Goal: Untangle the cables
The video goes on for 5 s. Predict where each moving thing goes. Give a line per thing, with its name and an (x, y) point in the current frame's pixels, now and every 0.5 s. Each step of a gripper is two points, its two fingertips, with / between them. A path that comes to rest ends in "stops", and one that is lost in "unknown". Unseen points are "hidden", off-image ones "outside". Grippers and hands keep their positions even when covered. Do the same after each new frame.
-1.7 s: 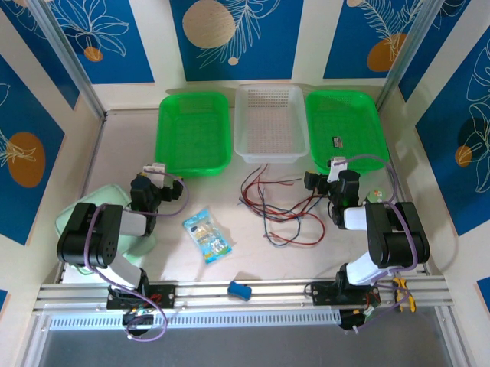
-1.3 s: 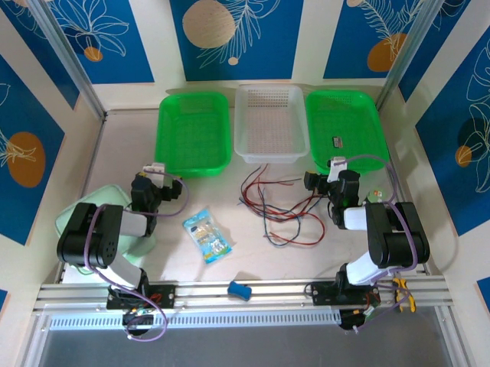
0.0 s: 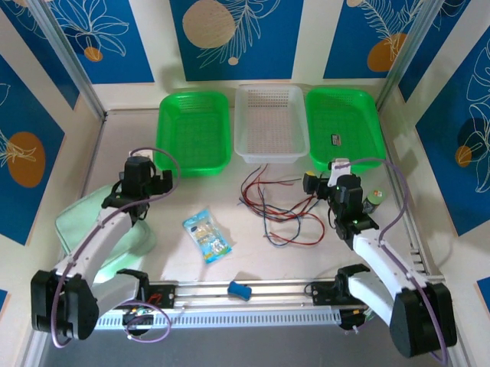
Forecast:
black cable: (276, 213) (276, 213) (276, 213) (276, 213) (276, 213) (277, 211) (277, 204) (273, 199) stops
blue cable: (277, 217) (277, 217) (277, 217) (277, 217) (277, 217) (278, 215) (278, 209) (274, 205) stops
robot's left gripper: (135, 176)/(164, 175) (168, 188)/(197, 188) (188, 201)/(215, 203) (193, 204)/(218, 204) (194, 206)/(218, 207) (199, 203)/(224, 205) (225, 179)/(246, 180) (249, 165)/(259, 166) (257, 152)/(267, 153) (259, 155)/(269, 156) (266, 157)/(266, 157)
robot's right gripper: (312, 173)/(340, 173) (294, 183)/(321, 185) (267, 198)/(282, 199) (266, 201)/(272, 202) (264, 203)/(265, 203) (265, 193)/(265, 193) (276, 176)/(276, 176) (271, 171)/(271, 171) (268, 175)/(268, 175) stops

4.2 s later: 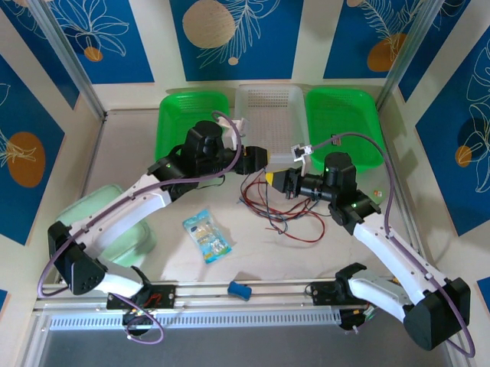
robot's right gripper: (267, 175)/(267, 175) (267, 175)/(267, 175) (268, 178)/(275, 173) (274, 182)/(279, 173) (275, 175)/(278, 170) (272, 171)/(272, 171) (272, 169)/(272, 167) (268, 172)/(269, 170) (268, 173)/(268, 172) (269, 171)/(269, 171) (275, 171)/(275, 170)

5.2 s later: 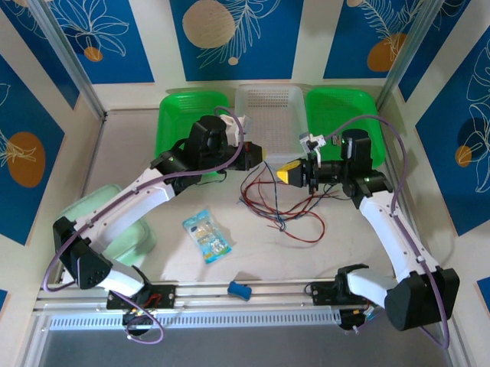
black cable: (275, 199) (268, 187) (282, 170) (287, 125) (269, 127) (265, 140) (264, 153) (257, 129) (245, 104) (228, 85) (175, 96)
blue cable: (276, 203) (270, 193) (289, 178) (307, 128) (292, 124) (291, 134) (292, 144) (299, 122) (315, 99) (336, 92) (354, 98)
robot's left gripper: (263, 154)/(263, 154) (263, 130)/(263, 130) (256, 112)/(257, 112) (229, 80)/(230, 80) (196, 71)/(197, 71) (188, 110)/(189, 110) (196, 126)/(197, 126) (202, 117)/(203, 117) (163, 87)/(164, 86) (122, 72)/(122, 72) (84, 71)/(85, 70)
robot's right gripper: (278, 172)/(278, 172) (282, 167)/(282, 167) (310, 140)/(310, 139) (323, 102)/(323, 102) (344, 90)/(345, 89) (341, 105)/(342, 105) (331, 106)/(332, 106) (336, 105)/(337, 104) (365, 85)/(365, 85) (393, 73)/(393, 73) (416, 59)/(416, 59)

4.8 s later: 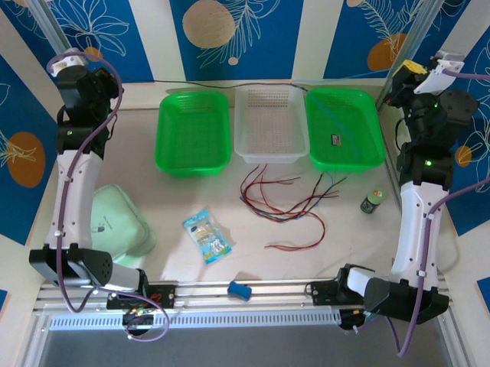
black cable: (218, 84) (126, 109) (150, 107) (186, 115) (205, 134) stops
blue cable: (343, 96) (367, 102) (358, 84) (292, 79) (295, 86) (288, 83) (263, 120) (261, 121) stops
robot's left gripper: (101, 73)/(101, 72) (76, 69)/(76, 68) (110, 44)/(111, 43) (166, 72)/(167, 72) (195, 134)/(195, 134) (184, 133)/(200, 127) (170, 118)/(188, 113) (171, 132)/(190, 127) (171, 135)/(190, 129) (178, 139)/(197, 135) (194, 150)/(213, 149)
robot's right gripper: (408, 63)/(408, 63) (427, 58)/(428, 58) (398, 30)/(398, 30) (342, 19)/(342, 19) (312, 41)/(312, 41) (310, 33)/(310, 33) (290, 90)/(290, 90) (285, 111)/(287, 111) (277, 103)/(297, 107) (289, 88)/(313, 93) (290, 159)/(314, 163)

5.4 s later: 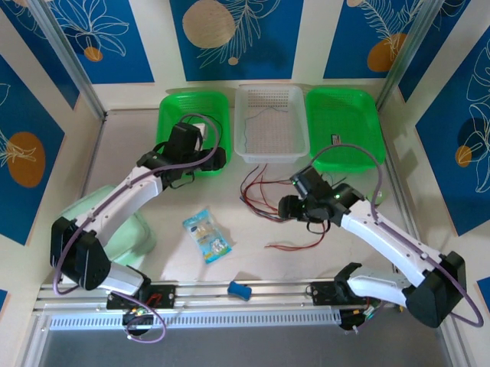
red cable: (285, 216) (285, 216) (284, 215) (280, 215) (279, 215) (279, 215) (279, 215) (279, 217) (270, 215) (263, 193) (260, 161)
red cable: (288, 216) (288, 216) (287, 216) (284, 216) (283, 216) (283, 216) (283, 216) (282, 218) (273, 215) (266, 194) (262, 161)
robot's left gripper: (202, 158)/(222, 157) (199, 171)/(219, 170) (198, 177)/(218, 177) (196, 179)/(217, 178) (195, 179)/(215, 179) (193, 180)/(214, 179) (193, 181)/(214, 180) (193, 181)/(214, 180) (192, 180)/(213, 180) (188, 167)/(211, 167) (193, 157)/(214, 155)
robot's right gripper: (285, 210)/(304, 212) (276, 231)/(290, 232) (275, 243)/(290, 247) (261, 238)/(276, 241) (267, 236)/(275, 235) (278, 245)/(286, 242) (276, 246)/(284, 243) (277, 245)/(278, 244) (267, 235)/(267, 235) (264, 189)/(265, 189) (266, 139)/(266, 138)

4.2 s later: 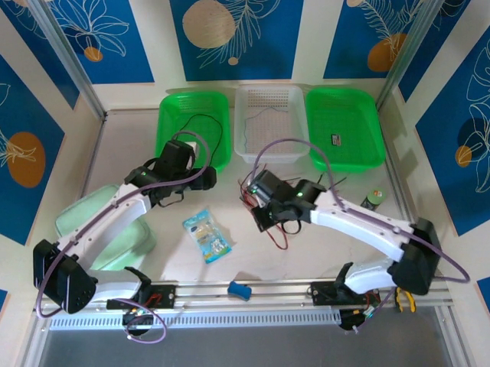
red cable: (265, 213) (262, 180) (259, 148) (265, 125) (260, 148) (258, 157) (257, 156) (258, 149) (261, 133) (226, 122) (182, 118)
red cable: (268, 213) (264, 181) (261, 148) (266, 125) (263, 149) (260, 159) (259, 158) (264, 150) (276, 130) (245, 115) (178, 126)
robot's left gripper: (190, 177)/(211, 177) (189, 162)/(212, 162) (196, 147)/(217, 145) (197, 144)/(218, 142) (215, 132)/(231, 128) (240, 126)/(250, 122) (250, 116)/(257, 114) (254, 116)/(256, 115) (243, 90)/(243, 90) (170, 73)/(171, 72) (153, 74)/(153, 74)
robot's right gripper: (262, 216)/(262, 216) (267, 161)/(267, 161) (262, 124)/(262, 124) (276, 82)/(276, 82) (266, 129)/(266, 129) (264, 128)/(265, 128) (260, 129)/(260, 129) (260, 127)/(260, 127) (284, 104)/(284, 104) (349, 63)/(350, 63) (373, 62)/(374, 62)

